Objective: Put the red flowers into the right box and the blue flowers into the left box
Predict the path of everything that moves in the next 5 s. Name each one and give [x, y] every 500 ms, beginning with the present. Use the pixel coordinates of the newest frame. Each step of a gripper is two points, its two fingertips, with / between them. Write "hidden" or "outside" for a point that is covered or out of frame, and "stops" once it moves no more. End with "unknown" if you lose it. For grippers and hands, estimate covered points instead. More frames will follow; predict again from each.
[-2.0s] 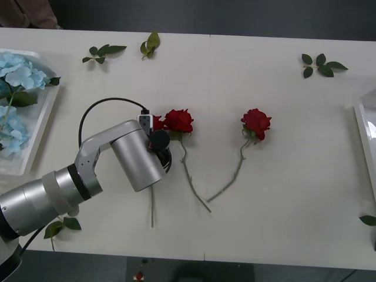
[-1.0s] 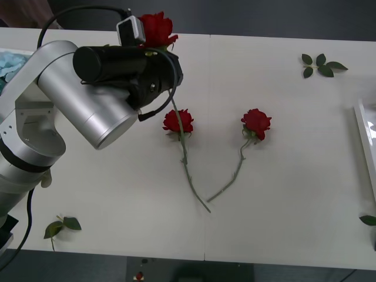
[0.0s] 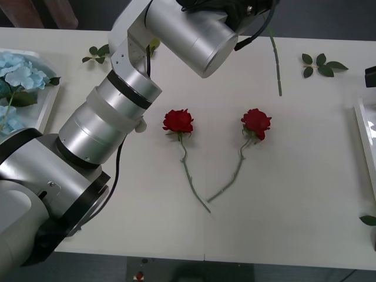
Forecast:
red rose with leafy stem: [266, 15] [284, 13] [300, 12] [299, 12] [298, 13] [313, 21] [350, 46] hidden hidden hidden hidden
left gripper: [263, 3]/[260, 1] [279, 2]/[276, 1] [292, 2]/[288, 0] [292, 2]/[288, 0] [293, 1]/[284, 1] [293, 0]/[281, 2] [278, 0]/[267, 0] [246, 56]/[231, 55] [218, 115]/[197, 112] [204, 143]/[180, 140] [198, 148]/[173, 146]
right gripper: [366, 81]/[365, 74] [332, 70]/[331, 65] [304, 61]/[302, 58] [303, 61]/[302, 58] [303, 61]/[303, 59] [320, 63]/[319, 61] [368, 95]/[367, 93] outside outside outside outside

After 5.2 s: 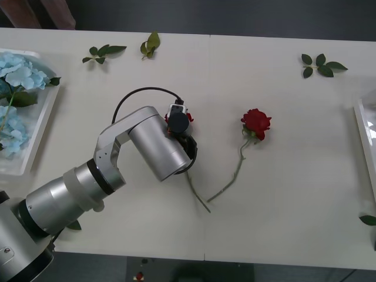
red rose with wavy stem: [184, 153] [184, 153] [182, 152] [179, 151] [187, 139] [223, 94] [251, 55] [261, 43] [267, 38] [271, 33] [270, 33]
left gripper: [196, 150]/[170, 148] [196, 153]/[172, 151] [190, 154]/[175, 153] [182, 153]/[178, 152] [191, 140]/[187, 140] [229, 97]/[226, 95] [258, 57]/[254, 56] [267, 44]/[263, 43] [272, 38]/[268, 37] [275, 33]/[272, 31] [277, 30]/[271, 30]
right gripper: outside [365, 129]/[365, 126] [341, 122]/[341, 120] [301, 113]/[301, 111] [264, 114]/[264, 112] [244, 107]/[247, 107] [266, 95]/[288, 105] [277, 89]/[299, 99] [285, 85]/[302, 91] [292, 81]/[302, 85] [291, 80]/[292, 82]

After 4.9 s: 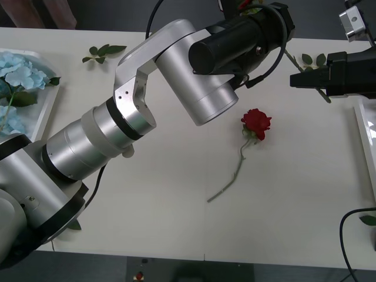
red rose with wavy stem: [270, 32] [270, 34] [287, 40] [330, 54] [366, 73] hidden hidden hidden hidden hidden hidden
left gripper: [275, 32]/[271, 31] [284, 23]/[269, 30] [282, 13]/[260, 25] [262, 4]/[241, 13] [208, 47]/[188, 50] [144, 100]/[120, 88] [114, 122]/[92, 94] [121, 125]/[104, 90] [136, 125]/[122, 88] stops
right gripper: [290, 80]/[292, 82] [292, 80]/[293, 82] [311, 89]/[312, 91] [357, 111]/[357, 113] outside outside outside outside outside [344, 141]/[345, 143] [296, 135]/[298, 137]

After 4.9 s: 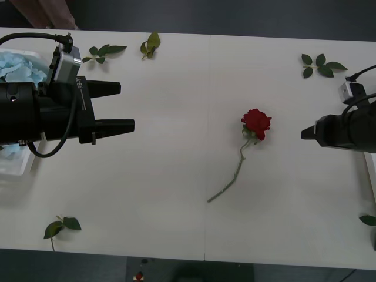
red rose with curved stem: [243, 149] [243, 149] [243, 149] [243, 149] [243, 149] [244, 150] [246, 152] [258, 140] [305, 115] [331, 121] [358, 127]
right gripper: [301, 134]/[302, 136] [275, 140]/[283, 141] [248, 146]/[263, 147] [232, 152]/[252, 153] [230, 156]/[252, 156] [231, 157]/[249, 156] [242, 156]/[246, 156] [254, 143]/[258, 143] [303, 114]/[306, 114] outside outside

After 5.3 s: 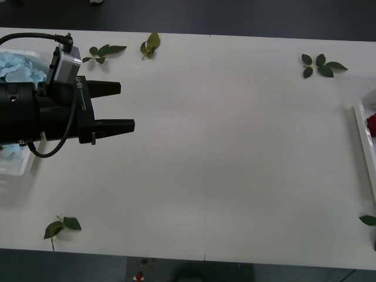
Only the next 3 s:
right gripper: outside outside outside outside [367, 115]/[375, 105] [370, 119]/[373, 92] [367, 120]/[369, 84]

